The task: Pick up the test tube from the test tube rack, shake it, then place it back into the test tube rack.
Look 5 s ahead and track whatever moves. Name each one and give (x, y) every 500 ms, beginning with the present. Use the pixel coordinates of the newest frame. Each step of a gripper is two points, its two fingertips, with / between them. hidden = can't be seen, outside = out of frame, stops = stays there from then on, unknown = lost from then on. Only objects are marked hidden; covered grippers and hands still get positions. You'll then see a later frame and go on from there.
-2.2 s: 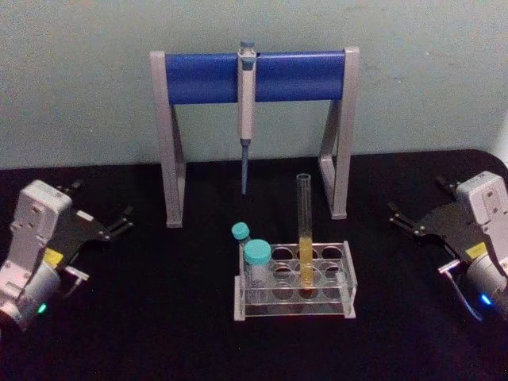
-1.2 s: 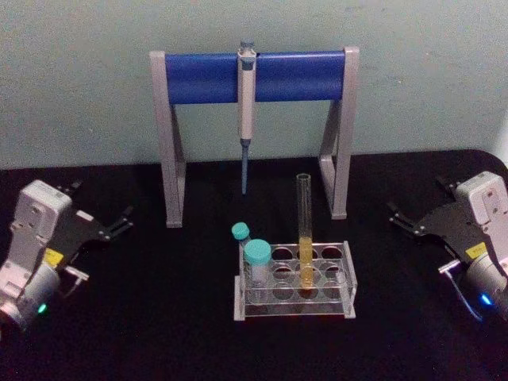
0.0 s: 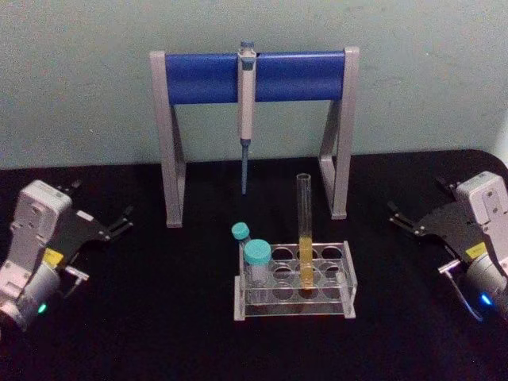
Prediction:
robot's right gripper: (394, 203)/(439, 178) (393, 205)/(438, 180) (371, 216)/(414, 191) (339, 224)/(377, 198) (314, 230)/(346, 201) (293, 229)/(323, 201) (287, 227)/(316, 198) (287, 226)/(316, 199) (293, 219)/(309, 204) (299, 215)/(306, 209) (299, 215)/(306, 208)

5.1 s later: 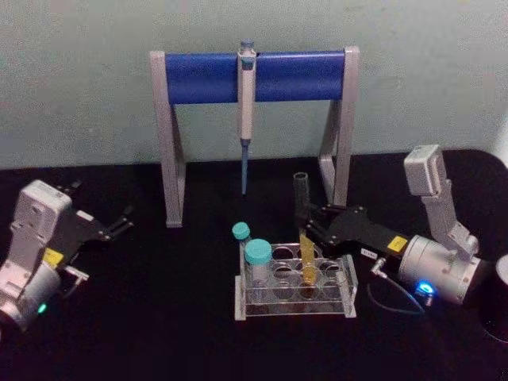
glass test tube with yellow liquid: (305, 229) (313, 215) (317, 196) (313, 179) (316, 182) (331, 195) (335, 195) (333, 187) (330, 179) (333, 192) (310, 195)
robot's right gripper: (300, 213)/(307, 206) (311, 206)/(319, 198) (317, 183)/(325, 175) (311, 166)/(320, 158) (311, 160)/(320, 153) (339, 172)/(348, 165) (318, 192)/(326, 184) (303, 166)/(311, 159) (319, 159)/(328, 152) (335, 176)/(345, 169) (308, 186)/(317, 178)

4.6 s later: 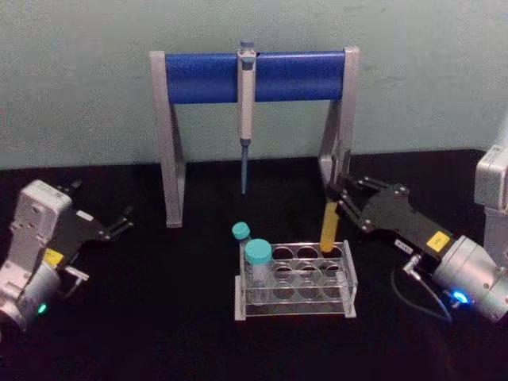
glass test tube with yellow liquid: (334, 197) (304, 194) (314, 171) (324, 178) (334, 185) (325, 187) (304, 187) (301, 184) (311, 179) (321, 175) (323, 180)
robot's right gripper: (334, 182)/(343, 174) (303, 181)/(312, 173) (311, 157)/(320, 150) (319, 158)/(328, 151) (330, 163)/(339, 156) (331, 190)/(340, 183) (297, 185)/(305, 177) (303, 163)/(312, 155) (319, 161)/(328, 154) stops

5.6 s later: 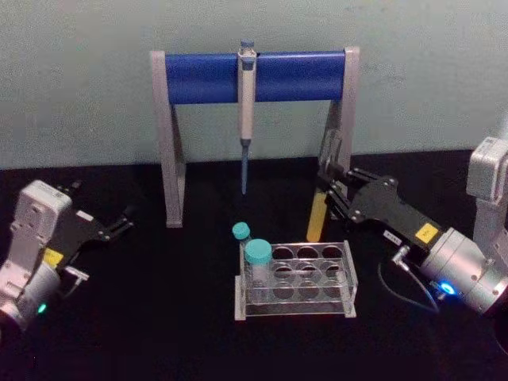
glass test tube with yellow liquid: (324, 186) (323, 202) (320, 206) (318, 211) (315, 224) (314, 233) (312, 237) (310, 235) stops
robot's right gripper: (323, 173)/(332, 165) (322, 188)/(331, 181) (318, 190)/(327, 183) (316, 198)/(325, 191) (314, 210)/(322, 203) (312, 220)/(321, 213) (310, 224)/(319, 218) (310, 224)/(319, 218) (301, 230)/(325, 211) (296, 235)/(332, 207) (319, 247)/(355, 217)

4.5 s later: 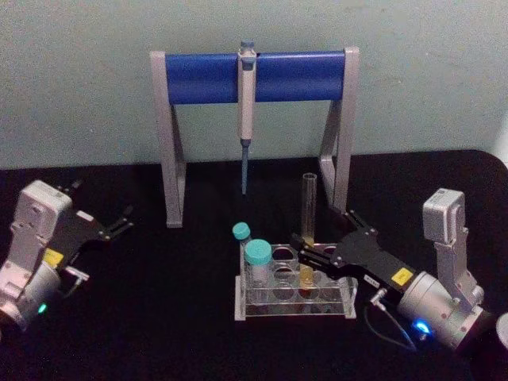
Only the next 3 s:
robot's right gripper: (296, 235)/(332, 207) (319, 247)/(355, 217) (382, 232)/(429, 214) (372, 249)/(416, 234) (367, 255)/(410, 239) stops

